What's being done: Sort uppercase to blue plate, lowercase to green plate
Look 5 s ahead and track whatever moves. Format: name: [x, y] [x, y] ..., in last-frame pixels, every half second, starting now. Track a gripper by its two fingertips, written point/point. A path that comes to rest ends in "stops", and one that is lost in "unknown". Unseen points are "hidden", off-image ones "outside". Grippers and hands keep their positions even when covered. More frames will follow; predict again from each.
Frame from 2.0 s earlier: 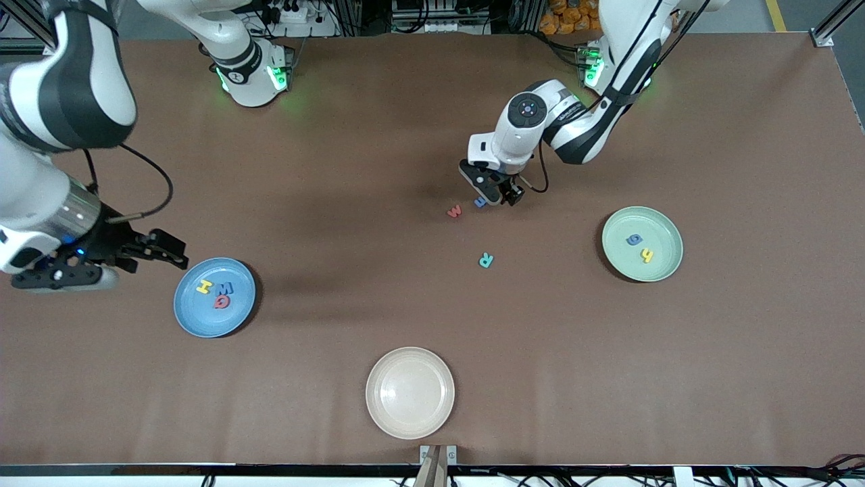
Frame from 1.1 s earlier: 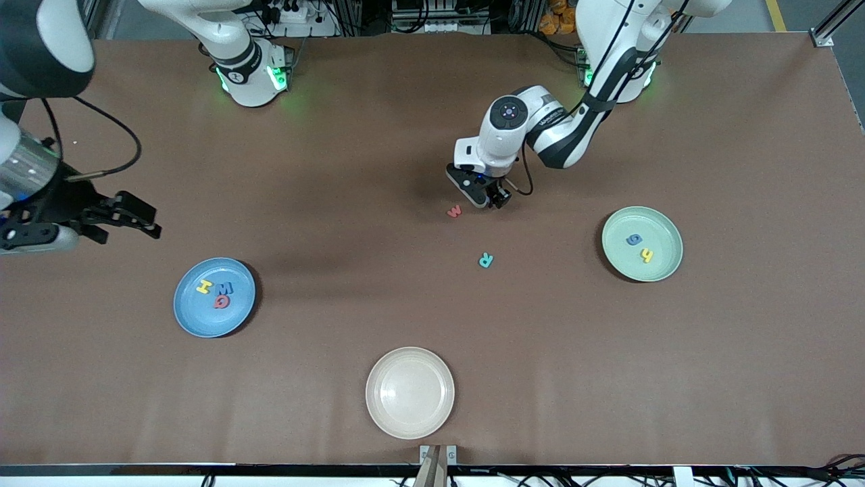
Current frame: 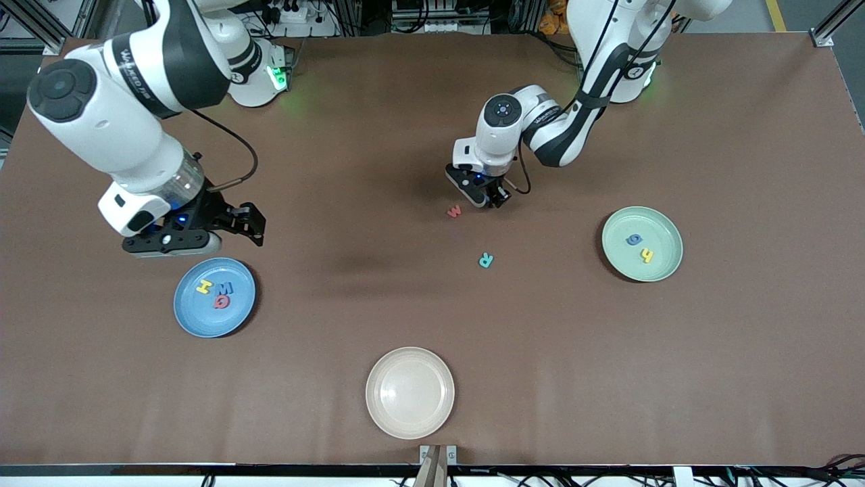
robot's left gripper: [476, 190]/[491, 205] [477, 192]/[490, 206] [474, 195]/[487, 209] [476, 198]/[485, 207] [479, 203]/[486, 209] [535, 227]/[544, 232] [642, 234]/[653, 238] [651, 239]/[662, 242] [645, 239]/[669, 245] [649, 240]/[687, 247] [637, 238]/[674, 239]
robot's right gripper: [220, 245]/[259, 242] [265, 244]/[282, 245] [289, 250]/[309, 254] [293, 252]/[310, 256] [321, 256]/[333, 259] [372, 262]/[391, 268] [422, 267]/[447, 273] [459, 262]/[483, 267] [470, 261]/[496, 264] stops

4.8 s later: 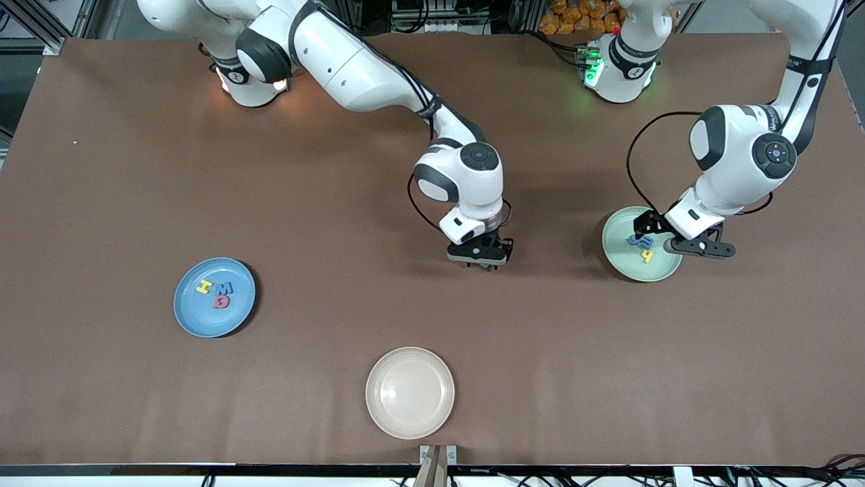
robot's left gripper: [639, 238]/[676, 242] [634, 238]/[670, 239] [633, 239]/[669, 237] [624, 238]/[659, 232] [605, 235]/[639, 226] [595, 232]/[629, 223] [577, 228]/[610, 217] [521, 201]/[557, 198] [479, 177]/[513, 187] [462, 189]/[492, 205] [455, 200]/[478, 215]
robot's right gripper: [469, 265]/[494, 267] [471, 264]/[493, 266] [474, 266]/[490, 267] [475, 267]/[489, 267] [477, 268]/[487, 268] [469, 274]/[479, 274] [436, 284]/[447, 285] [339, 285]/[352, 287] [251, 271]/[264, 273] [210, 275]/[221, 277] [205, 292]/[216, 294]

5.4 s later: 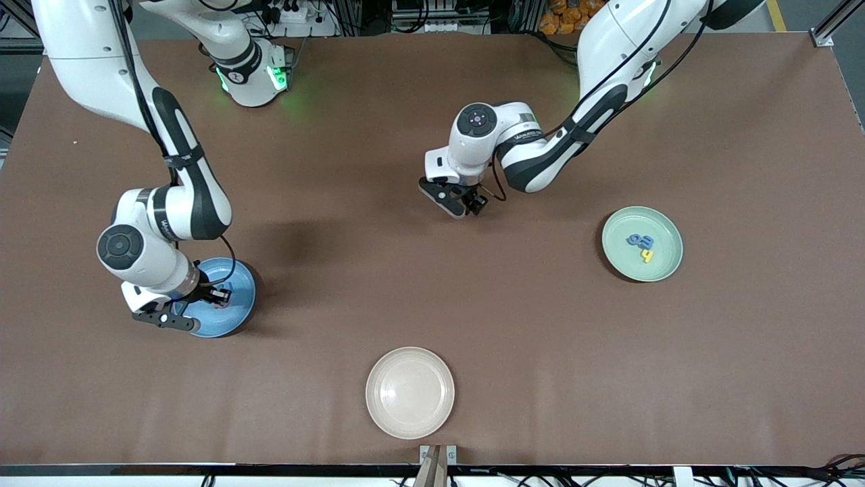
red lowercase letter w: hidden hidden hidden hidden [454, 211] hidden hidden hidden hidden hidden [619, 239]
robot's left gripper: [447, 196]/[468, 212] [445, 198]/[464, 214] [446, 200]/[463, 214] [446, 202]/[461, 216] [446, 204]/[459, 217] [447, 209]/[456, 217] [453, 215]/[460, 221] [481, 227]/[488, 234] [563, 236]/[573, 242] [638, 227]/[648, 232] [632, 229]/[646, 236]
robot's right gripper: [209, 300]/[219, 302] [204, 303]/[229, 310] [181, 281]/[211, 288] [142, 263]/[176, 264] [119, 237]/[158, 235] [89, 235]/[135, 233] [67, 228]/[119, 225] [60, 213]/[114, 209] [66, 205]/[119, 200] [67, 198]/[122, 193] [66, 191]/[121, 186]

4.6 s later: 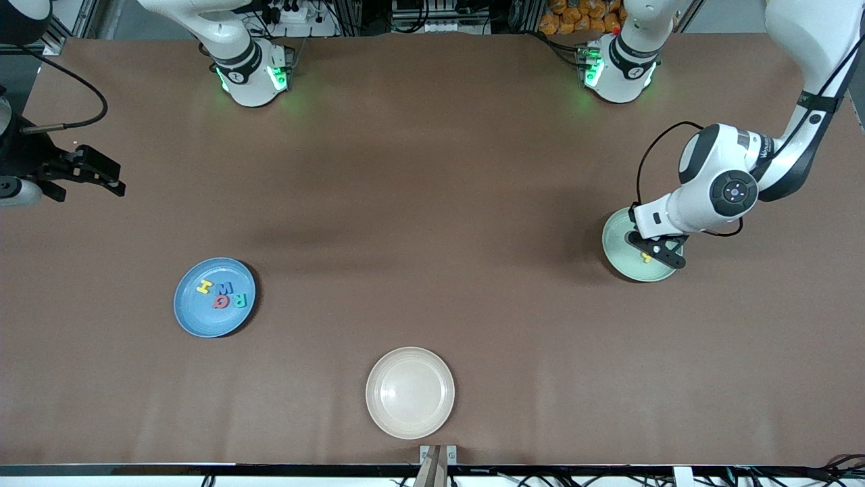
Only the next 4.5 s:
robot's left gripper: [637, 227]/[647, 232] [634, 229]/[653, 238] [657, 234]/[690, 246] [690, 222]/[734, 230] [703, 201]/[750, 199] [736, 186]/[785, 176] [746, 178]/[797, 168] [751, 172]/[801, 164] [744, 168]/[796, 162] [759, 180]/[810, 172]

